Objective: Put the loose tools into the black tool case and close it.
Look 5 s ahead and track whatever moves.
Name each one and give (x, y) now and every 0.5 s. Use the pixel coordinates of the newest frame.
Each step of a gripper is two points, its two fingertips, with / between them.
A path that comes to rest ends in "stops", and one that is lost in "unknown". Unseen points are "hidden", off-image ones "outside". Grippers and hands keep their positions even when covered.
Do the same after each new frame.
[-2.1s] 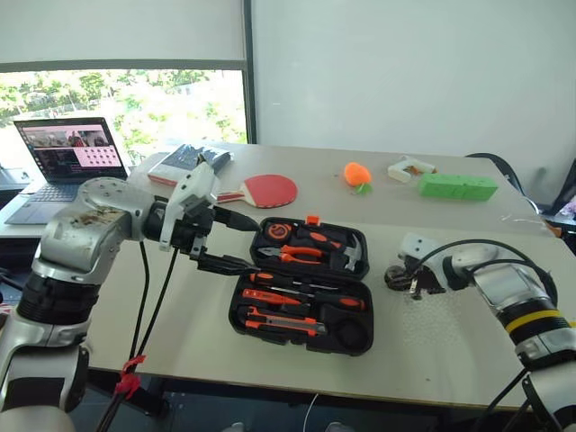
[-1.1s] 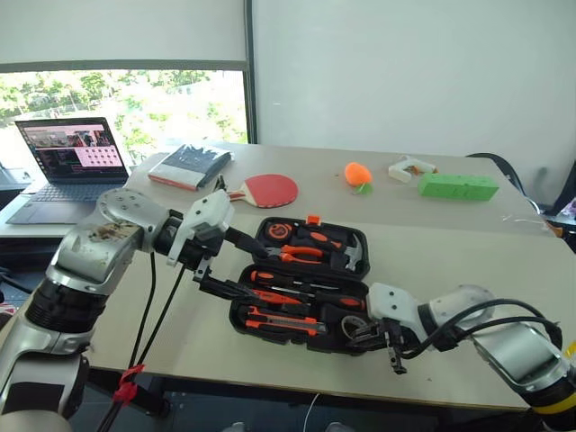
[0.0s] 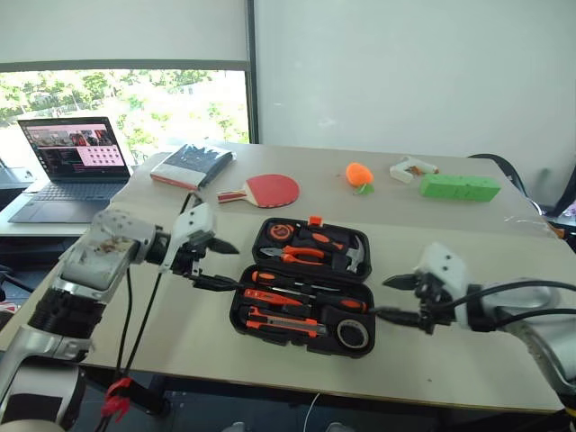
black tape roll: (353, 335) (354, 336) (359, 345) (364, 357) (364, 357) (364, 357) (364, 357) (367, 355) (371, 339) (358, 339) (344, 342)
black tool case: (303, 287) (304, 289) (306, 298) (308, 307) (308, 307) (308, 307) (309, 306) (312, 301) (322, 280) (316, 281) (307, 288)
left gripper: (240, 252)/(245, 287) (233, 277)/(231, 281) (237, 304)/(235, 309) (235, 306)/(233, 310) (245, 278)/(243, 282) (251, 267)/(249, 270) (254, 265)/(252, 269) (256, 261)/(254, 266) (264, 247)/(262, 252) (258, 244)/(257, 250) (239, 243)/(244, 252)
right gripper: (382, 283)/(369, 311) (391, 299)/(391, 303) (378, 320)/(378, 327) (381, 322)/(381, 327) (369, 286)/(369, 290) (365, 271)/(365, 276) (365, 271)/(365, 276) (371, 269)/(371, 274) (382, 257)/(381, 262) (384, 265)/(378, 273) (384, 280)/(371, 297)

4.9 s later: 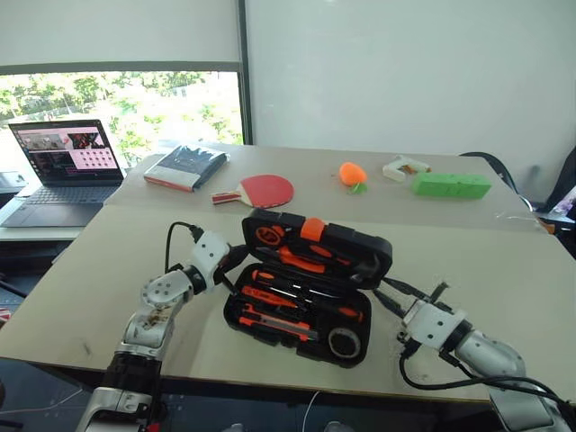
black tape roll: (344, 343) (347, 340) (347, 340) (347, 340) (348, 341) (351, 343) (373, 341) (369, 343) (366, 345) (361, 350) (357, 354)
black tool case: (308, 287) (303, 290) (303, 290) (303, 290) (304, 289) (305, 290) (321, 283) (322, 284) (322, 285) (318, 294) (296, 309)
left gripper: (250, 245)/(249, 251) (196, 238)/(221, 257) (231, 225)/(256, 234) (261, 246)/(264, 252) (261, 244)/(259, 248) (261, 245)/(259, 249) (265, 251)/(263, 256) (263, 250)/(261, 255) (261, 249)/(260, 255) (256, 252)/(258, 259) (221, 258)/(232, 276)
right gripper: (383, 278)/(372, 289) (391, 289)/(370, 328) (403, 248)/(376, 256) (371, 269)/(366, 275) (369, 269)/(369, 274) (369, 271)/(369, 275) (383, 264)/(383, 269) (387, 269)/(385, 274) (391, 274)/(388, 280) (392, 284)/(384, 295) (401, 316)/(386, 346)

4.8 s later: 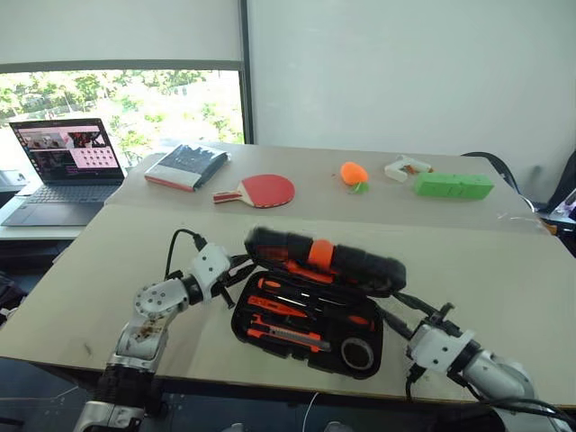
black tool case: (315, 301) (268, 320) (273, 322) (278, 323) (285, 321) (296, 314) (303, 310) (304, 310) (297, 308) (292, 305) (291, 304)
left gripper: (252, 256)/(256, 264) (176, 262)/(194, 295) (205, 263)/(215, 284) (235, 264)/(236, 273) (256, 270)/(254, 274) (282, 280)/(279, 284) (302, 292)/(299, 296) (306, 291)/(303, 295) (307, 289)/(304, 293) (307, 288)/(303, 293) (256, 259)/(256, 281)
right gripper: (392, 293)/(377, 309) (416, 351)/(400, 401) (380, 366)/(371, 397) (345, 381)/(342, 393) (334, 379)/(334, 383) (349, 361)/(350, 365) (352, 347)/(353, 351) (344, 338)/(345, 343) (334, 331)/(335, 336) (326, 325)/(327, 329) (394, 293)/(388, 321)

